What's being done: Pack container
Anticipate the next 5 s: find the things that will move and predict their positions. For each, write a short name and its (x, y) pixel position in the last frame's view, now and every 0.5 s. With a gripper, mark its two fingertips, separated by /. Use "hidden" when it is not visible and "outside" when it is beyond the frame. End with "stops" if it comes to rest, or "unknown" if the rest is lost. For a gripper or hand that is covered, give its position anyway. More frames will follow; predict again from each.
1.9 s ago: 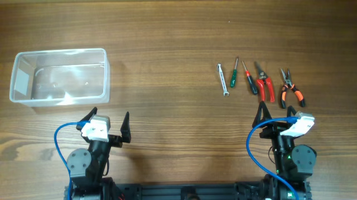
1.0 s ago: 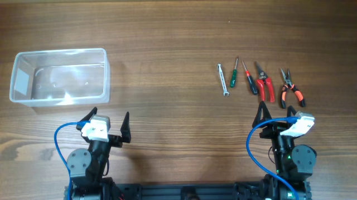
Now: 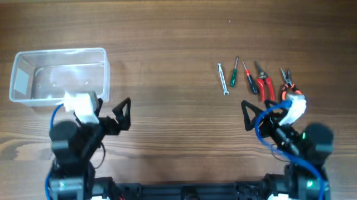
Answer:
clear plastic container: (60, 77) (60, 77) (60, 77) (65, 70) (69, 63) (138, 70) (155, 69) (167, 69) (160, 68) (155, 71) (169, 74)
robot's left gripper: (101, 100)/(129, 100) (82, 69)/(112, 64) (2, 66)/(32, 55) outside/(19, 79) (26, 79)/(26, 79) (92, 69)/(92, 69) (135, 76)/(135, 76) (119, 77)/(128, 76) (113, 67)/(114, 67) (111, 61)/(112, 62) (129, 67)/(130, 67)
robot's right gripper: (244, 103)/(265, 101) (252, 70)/(278, 75) (254, 82)/(281, 88) (256, 88)/(284, 95) (256, 89)/(283, 96) (257, 86)/(284, 94) (257, 85)/(284, 94) (258, 86)/(285, 94) (262, 86)/(290, 95) stops

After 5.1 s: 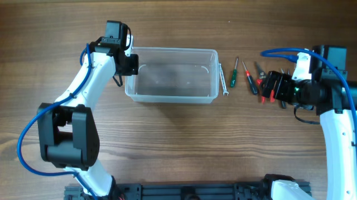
orange and black pliers: (291, 89) (291, 89) (291, 89) (291, 89) hidden (173, 62) (160, 60) (160, 76) stops
robot's left gripper: (128, 67)/(129, 67) (108, 64)/(135, 65) (7, 84)/(40, 67) (4, 85)/(37, 68) stops
robot's right gripper: (262, 86)/(291, 95) (262, 86)/(291, 95) (290, 76)/(320, 88) (277, 98)/(291, 103) (286, 96)/(287, 96) (185, 77)/(186, 76) (165, 64)/(166, 62) (170, 82)/(172, 71) (274, 57)/(302, 55) (264, 88)/(272, 88) (259, 94)/(267, 94)

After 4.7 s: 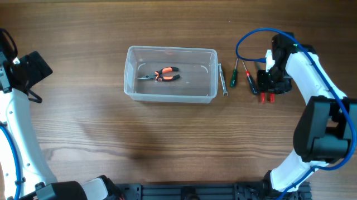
red-handled snips: (264, 83) (265, 83) (245, 61) (205, 69) (189, 78) (190, 77) (190, 77) (190, 77) hidden (190, 78) (190, 78)
red and black screwdriver: (250, 79) (251, 78) (251, 78) (251, 78) (251, 78) (251, 78) (251, 78) (230, 41) hidden (156, 84) (156, 84)
robot's right gripper: (261, 91)/(271, 92) (261, 94)/(263, 94) (270, 66)/(272, 66) (189, 72)/(189, 70) (195, 75)/(203, 57) (257, 66)/(276, 67) (248, 84)/(255, 85) (242, 53)/(244, 53) (151, 79)/(151, 76) (164, 84)/(167, 68) (247, 51)/(266, 54)

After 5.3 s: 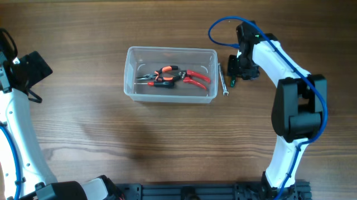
green screwdriver: (234, 73) (235, 73) hidden hidden hidden hidden (159, 93) stops
robot's right gripper: (231, 74)/(242, 76) (232, 76)/(238, 78) (241, 60)/(243, 61) (165, 81)/(165, 78) (170, 83)/(171, 81) (170, 90)/(170, 88) (174, 90)/(176, 81) (250, 35)/(265, 33) (229, 74)/(237, 74) (220, 77)/(228, 75) (220, 76)/(221, 76)

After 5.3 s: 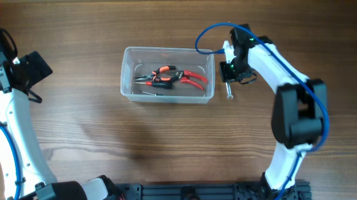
small silver wrench: (228, 83) hidden (182, 89) stops
robot's left gripper: (4, 85)/(37, 68) (4, 85)/(37, 68) (4, 85)/(37, 68) (4, 85)/(37, 68) (4, 85)/(37, 68) (4, 85)/(37, 68) (4, 85)/(37, 68) (4, 85)/(37, 68) (4, 85)/(37, 68) (35, 73)/(73, 60) (82, 120)/(111, 113)
robot's right gripper: (225, 78)/(226, 78) (173, 82)/(173, 81) (178, 87)/(178, 86) (169, 60)/(190, 33) (203, 48)/(244, 24) (271, 86)/(311, 82) (251, 116)/(282, 113) (247, 120)/(276, 117) stops

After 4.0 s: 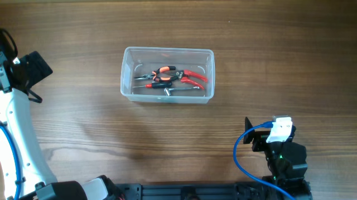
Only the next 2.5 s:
robot's left gripper: (4, 85)/(37, 68) (35, 73)/(73, 60) (82, 120)/(111, 113) (87, 121)/(116, 116) stops

